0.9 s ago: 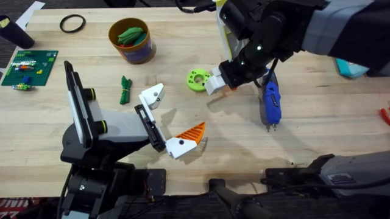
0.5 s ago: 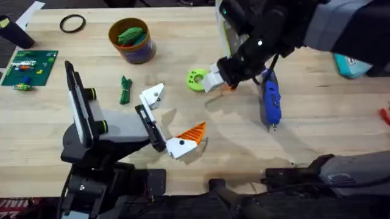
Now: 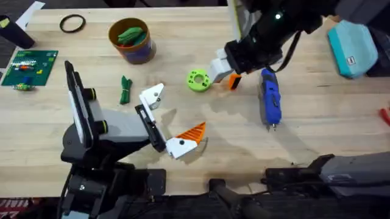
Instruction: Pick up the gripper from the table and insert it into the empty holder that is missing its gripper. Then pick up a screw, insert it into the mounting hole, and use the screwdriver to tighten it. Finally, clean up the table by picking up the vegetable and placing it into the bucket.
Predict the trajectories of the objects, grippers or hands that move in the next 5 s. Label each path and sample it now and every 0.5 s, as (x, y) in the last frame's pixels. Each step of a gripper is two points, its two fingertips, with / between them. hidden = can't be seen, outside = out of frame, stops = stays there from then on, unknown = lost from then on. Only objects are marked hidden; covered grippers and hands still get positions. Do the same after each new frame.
orange gripper finger: (235, 82) (235, 82) (235, 82) (235, 82) (234, 82) (234, 82) (235, 73) (231, 60) (222, 44) (202, 26) (199, 68)
robot's right gripper: (219, 80)/(246, 71) (228, 73)/(258, 70) (225, 76)/(252, 76) (227, 79)/(252, 78) (230, 82)/(246, 80) (236, 79)/(236, 79) (239, 80)/(239, 80) (246, 45)/(246, 45) (230, 42)/(230, 42) (211, 29)/(211, 29) (209, 69)/(209, 69)

